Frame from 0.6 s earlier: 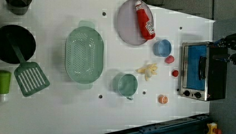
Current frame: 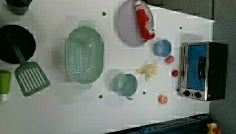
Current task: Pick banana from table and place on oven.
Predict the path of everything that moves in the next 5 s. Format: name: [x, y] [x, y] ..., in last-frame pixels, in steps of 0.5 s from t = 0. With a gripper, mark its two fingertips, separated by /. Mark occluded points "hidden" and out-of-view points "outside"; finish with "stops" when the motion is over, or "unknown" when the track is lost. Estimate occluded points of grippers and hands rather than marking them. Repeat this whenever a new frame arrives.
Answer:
peeled toy banana: [148, 71] [148, 71] [148, 71] [148, 71] [148, 71] [154, 69] [162, 67] hidden hidden hidden [228, 71]
black robot gripper: outside outside outside [153, 69]/[163, 81] [142, 73]/[151, 83] [146, 75]/[152, 81] [154, 73]/[157, 77] outside outside outside [223, 74]/[226, 78]

